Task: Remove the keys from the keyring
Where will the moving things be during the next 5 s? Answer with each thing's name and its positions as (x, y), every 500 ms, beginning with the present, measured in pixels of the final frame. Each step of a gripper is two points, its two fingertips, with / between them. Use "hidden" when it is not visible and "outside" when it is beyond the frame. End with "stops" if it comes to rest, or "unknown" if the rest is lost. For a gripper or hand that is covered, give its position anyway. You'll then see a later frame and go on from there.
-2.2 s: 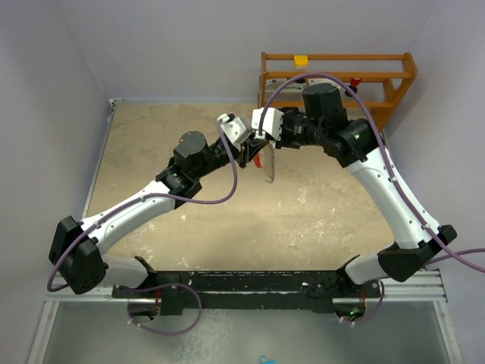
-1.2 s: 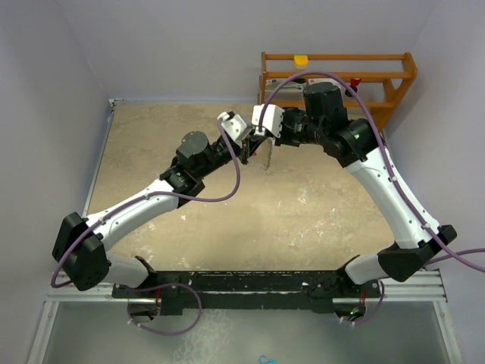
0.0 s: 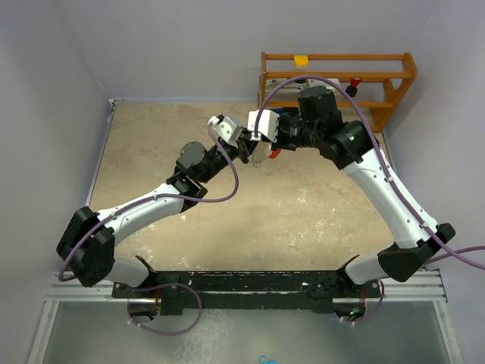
metal keyring holder with red grip: (265, 152) (270, 159) (264, 154) (270, 152) (261, 165) (261, 161) stops
robot's left gripper: (263, 129)/(265, 130) (262, 133)/(266, 136) (263, 130)/(267, 135) (269, 126)/(269, 127) (263, 125)/(264, 126) (248, 132)/(255, 138) (253, 137)/(260, 146) (255, 138)/(264, 149) (257, 135)/(265, 146) (260, 136)/(266, 143) (264, 138)/(265, 139)

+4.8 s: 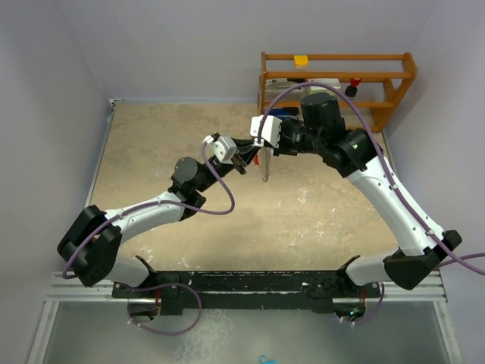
metal keyring holder with red grip: (262, 160) (261, 159) (258, 158) (253, 158) (249, 158) (249, 160) (255, 162) (258, 162) (253, 164) (262, 161) (260, 162)
robot's left gripper: (264, 138)/(265, 139) (262, 137)/(263, 138) (258, 135)/(259, 136) (256, 138)/(256, 139) (254, 139)/(255, 140) (251, 141)/(252, 142) (247, 137)/(249, 140) (241, 130)/(252, 141) (243, 132)/(252, 141) (243, 128)/(252, 137) (245, 129)/(254, 138)

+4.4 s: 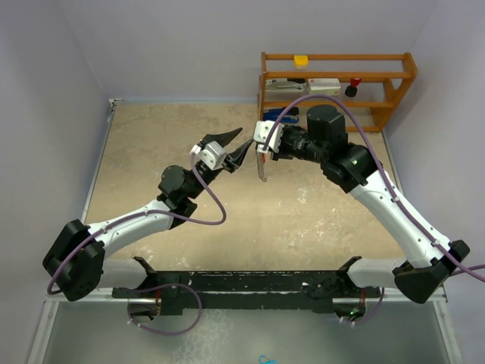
metal keyring holder with red grip: (262, 161) (260, 161) (258, 162) (259, 161) (265, 160) (270, 158) (273, 159) (271, 161) (268, 161) (266, 160) (263, 159)
robot's left gripper: (243, 128)/(252, 137) (244, 129)/(254, 138) (250, 133)/(256, 140) (254, 133)/(259, 139) (257, 132)/(261, 136) (262, 132)/(265, 136) (267, 136)/(269, 140) (272, 142)/(272, 143) (268, 140)/(269, 141) (266, 137)/(266, 138) (262, 133)/(263, 134)

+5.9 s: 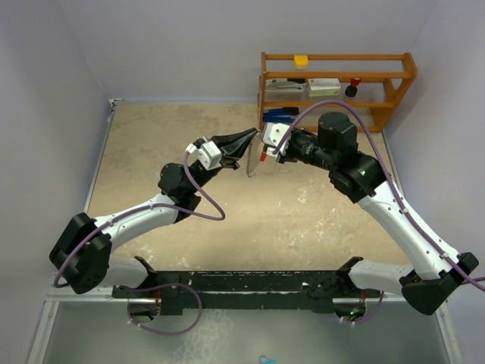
metal keyring holder with red grip: (256, 154) (262, 160) (260, 161) (258, 161) (266, 161) (265, 158) (269, 156) (261, 151) (253, 152) (238, 155) (233, 153)
robot's left gripper: (256, 128)/(256, 129) (253, 124)/(253, 125) (245, 128)/(251, 135) (251, 137)/(257, 145) (258, 138)/(262, 145) (264, 136)/(266, 140) (264, 133)/(265, 134) (256, 126)/(257, 127) (252, 130)/(253, 131) (240, 131)/(241, 132) (233, 132)/(234, 133)
robot's right gripper: (266, 136)/(267, 135) (266, 138)/(266, 137) (265, 138)/(266, 137) (265, 138)/(265, 137) (265, 139)/(265, 138) (265, 138)/(265, 137) (268, 135)/(268, 134) (264, 136)/(265, 135) (262, 137)/(262, 136) (251, 134)/(252, 133) (243, 135)/(243, 134)

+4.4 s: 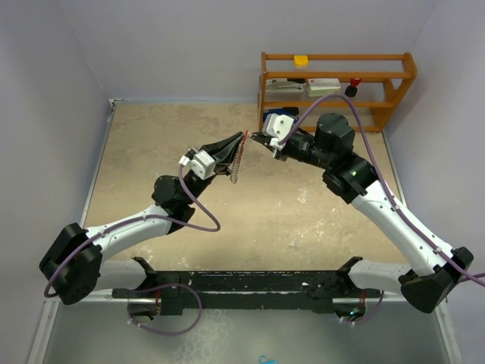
metal keyring holder with red grip: (239, 155) (234, 153) (228, 154) (225, 155) (227, 154) (229, 154) (227, 159) stops
robot's left gripper: (241, 131)/(242, 132) (234, 132)/(235, 133) (228, 134)/(229, 134) (224, 133)/(225, 134) (222, 133)/(223, 134) (221, 135)/(222, 135) (226, 138)/(227, 139) (222, 132)/(224, 133) (214, 124)/(230, 137) (220, 129)/(231, 139) (227, 133)/(231, 137)
robot's right gripper: (253, 135)/(253, 134) (244, 135)/(244, 134) (239, 133)/(239, 132) (234, 136)/(235, 135) (233, 136)/(233, 136) (233, 136)/(233, 136) (234, 132)/(234, 131) (234, 137)/(234, 136) stops

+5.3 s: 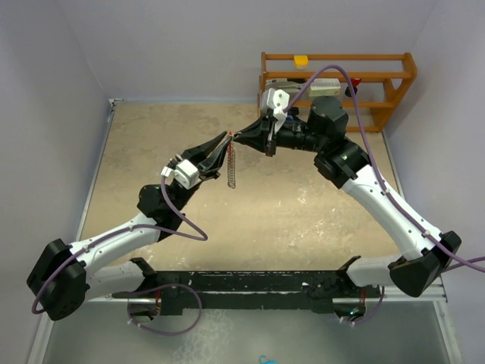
metal keyring holder with red grip: (231, 158) (235, 159) (242, 147) (242, 147) (238, 149) (235, 150) (233, 150) (232, 151) (228, 145) (227, 135) (228, 131)
robot's left gripper: (226, 131)/(230, 134) (229, 129)/(233, 132) (234, 124)/(236, 126) (234, 123)/(235, 124) (229, 124)/(230, 125) (226, 126)/(227, 127) (223, 126)/(224, 127) (224, 127)/(225, 127) (224, 125)/(225, 126) (227, 120)/(228, 120) (228, 117)/(229, 118)
robot's right gripper: (234, 136)/(234, 135) (234, 137)/(234, 136) (234, 136)/(234, 135) (235, 135)/(235, 134) (237, 137)/(237, 136) (236, 138)/(237, 137) (235, 137)/(235, 136) (233, 140)/(233, 139) (229, 140)/(229, 139) (226, 137)/(226, 136) (224, 135)/(224, 134)

